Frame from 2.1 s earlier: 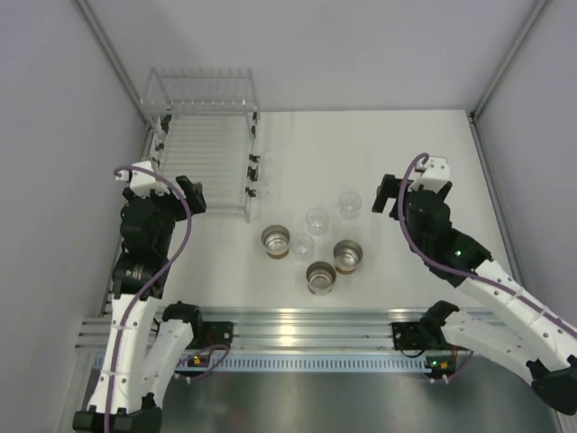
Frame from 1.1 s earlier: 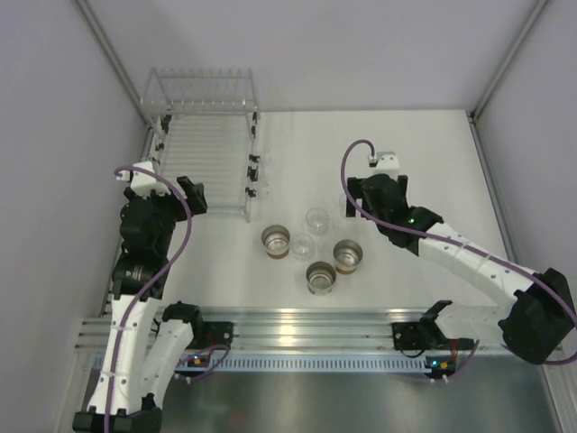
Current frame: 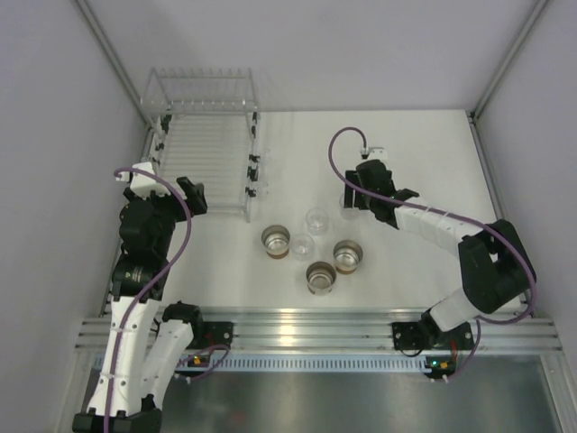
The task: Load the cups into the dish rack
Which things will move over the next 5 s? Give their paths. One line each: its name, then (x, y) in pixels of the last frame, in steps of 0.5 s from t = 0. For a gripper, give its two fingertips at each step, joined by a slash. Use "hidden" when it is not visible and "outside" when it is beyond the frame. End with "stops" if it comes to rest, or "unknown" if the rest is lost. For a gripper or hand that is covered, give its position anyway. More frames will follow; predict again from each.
clear plastic cup: (350, 205) (350, 205) (352, 204) (358, 189) (353, 185) (339, 176) (331, 168) (327, 169) (328, 169) (326, 174) (309, 164)
robot's left gripper: (168, 191)/(201, 184) (167, 191)/(201, 184) (167, 191)/(200, 184) (195, 187)/(225, 185) (243, 177)/(257, 179) (290, 163)/(299, 169) (310, 159)/(319, 163) (326, 159)/(332, 163) (329, 157)/(332, 158) (322, 161)/(328, 163) (301, 153)/(313, 154)
robot's right gripper: (348, 197)/(371, 197) (353, 201)/(362, 200) (360, 200)/(361, 200) (374, 174)/(375, 175) (363, 183)/(363, 183) (347, 167)/(348, 167) (338, 161)/(338, 161) (332, 164)/(332, 164) (330, 166)/(330, 166) (327, 171)/(328, 171) (324, 180)/(325, 181)

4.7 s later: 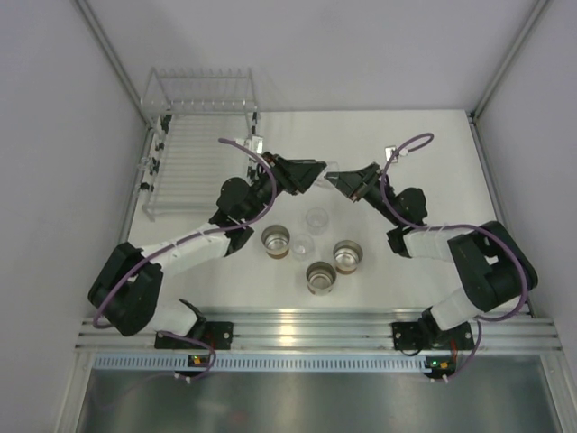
clear plastic cup: (323, 174) (296, 154) hidden hidden hidden hidden hidden hidden hidden hidden hidden
robot's left gripper: (316, 160)/(325, 162) (284, 141)/(297, 143) (212, 84)/(232, 81) (178, 140)/(196, 136) (161, 169)/(178, 165) (162, 183)/(178, 179) (161, 181)/(177, 177) (157, 186)/(183, 179) (156, 186)/(184, 178) (156, 167)/(185, 157) (193, 139)/(224, 140)
robot's right gripper: (324, 174)/(325, 174) (324, 181)/(326, 182) (338, 174)/(341, 172) (345, 177)/(350, 176) stops

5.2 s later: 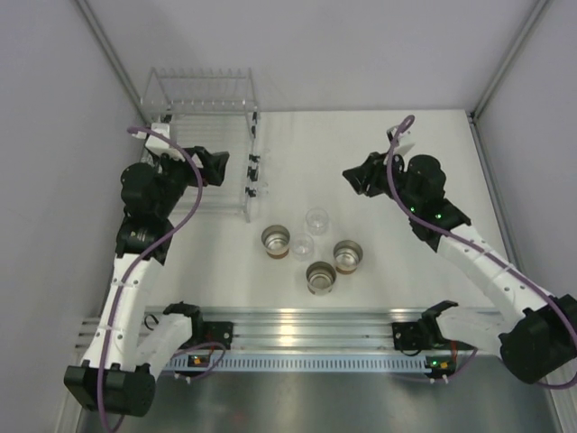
clear plastic cup: (316, 221) (316, 221) (316, 221) (316, 221) (318, 219) (327, 203) (334, 187) (328, 180) (329, 177) (333, 173) (334, 174)
robot's left gripper: (195, 148)/(226, 152) (202, 157)/(232, 161) (204, 158)/(235, 162) (204, 158)/(235, 163) (204, 158)/(235, 163) (205, 160)/(235, 163) (219, 161)/(246, 166) (262, 162)/(276, 166) (290, 159)/(298, 164) (313, 166)/(321, 171) (327, 158)/(330, 163)
robot's right gripper: (343, 173)/(351, 170) (319, 208)/(328, 205) (321, 213)/(330, 210) (321, 215)/(326, 213) (325, 214)/(325, 214) (341, 188)/(342, 188) (344, 190)/(344, 190) (338, 176)/(338, 176) (343, 171)/(343, 171) stops

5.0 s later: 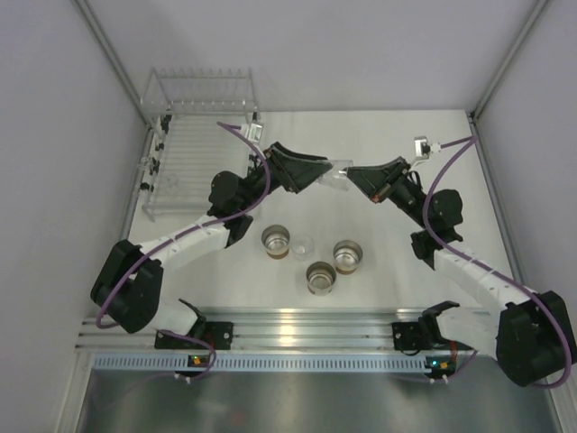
clear plastic cup: (334, 174) (335, 173) (336, 171) (323, 160) (256, 125) (206, 107) hidden hidden hidden hidden hidden
robot's left gripper: (328, 158)/(331, 163) (334, 164)/(336, 169) (337, 164)/(338, 167) (332, 157)/(337, 163) (250, 121)/(261, 123) (199, 119)/(211, 114) (179, 123)/(195, 118) (168, 144)/(186, 139) (163, 152)/(181, 148) (169, 160)/(186, 157) (167, 162)/(189, 158)
robot's right gripper: (344, 168)/(344, 168) (343, 167)/(344, 167) (343, 166)/(343, 166) (342, 172)/(344, 169) (342, 179)/(345, 177) (340, 180)/(344, 177) (338, 182)/(341, 180) stops

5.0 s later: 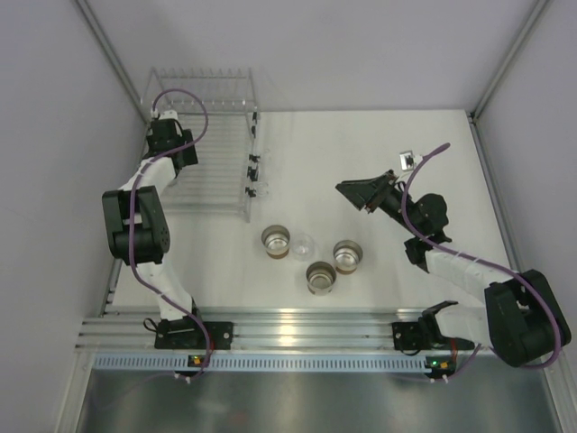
clear plastic cup: (302, 246) (302, 246) (302, 246) (302, 246) (302, 246) (302, 246) (302, 246) (302, 246) (311, 224) (328, 180) (327, 167)
robot's left gripper: (167, 162)/(189, 158) (165, 162)/(191, 157) (162, 139)/(191, 134) (220, 117)/(252, 120) (226, 135)/(256, 138) (226, 135)/(257, 139) (226, 135)/(256, 139) (225, 135)/(256, 138) (219, 137)/(248, 138) (240, 135)/(258, 135) (275, 147)/(280, 148)
robot's right gripper: (337, 185)/(341, 182) (337, 185)/(341, 182) (337, 189)/(345, 186) (337, 185)/(354, 180) (300, 216)/(320, 208) (304, 233)/(324, 223) (306, 239)/(317, 234) (309, 237)/(310, 237) (320, 215)/(320, 214) (342, 171)/(342, 171) (340, 162)/(340, 162)

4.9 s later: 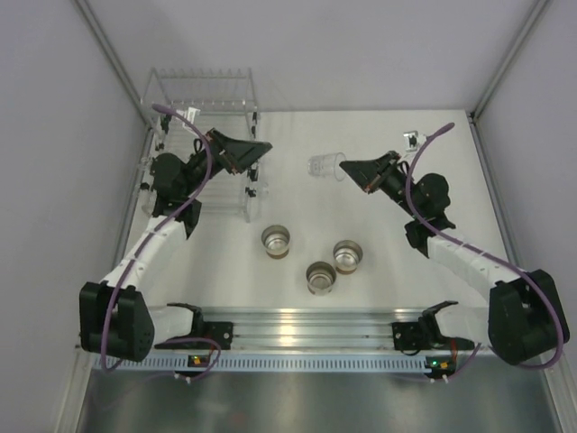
clear plastic cup: (327, 166) (327, 170) (329, 171) (330, 171) (333, 171) (327, 164) (316, 156) hidden hidden hidden hidden
robot's left gripper: (264, 142)/(270, 143) (300, 155)/(303, 156) (322, 166)/(326, 167) (327, 164)/(328, 165) (330, 163)/(330, 164) (329, 160)/(331, 161) (270, 139)/(282, 138) (208, 147)/(226, 144) (189, 184)/(207, 179) (177, 192)/(194, 187) (183, 192)/(199, 187)
robot's right gripper: (342, 162)/(342, 162) (341, 165)/(341, 165) (342, 165)/(342, 164) (343, 166)/(343, 166) (345, 166)/(345, 166) (344, 171)/(344, 169) (345, 175)/(346, 172) (344, 177)/(346, 176) (345, 179)/(346, 178) stops

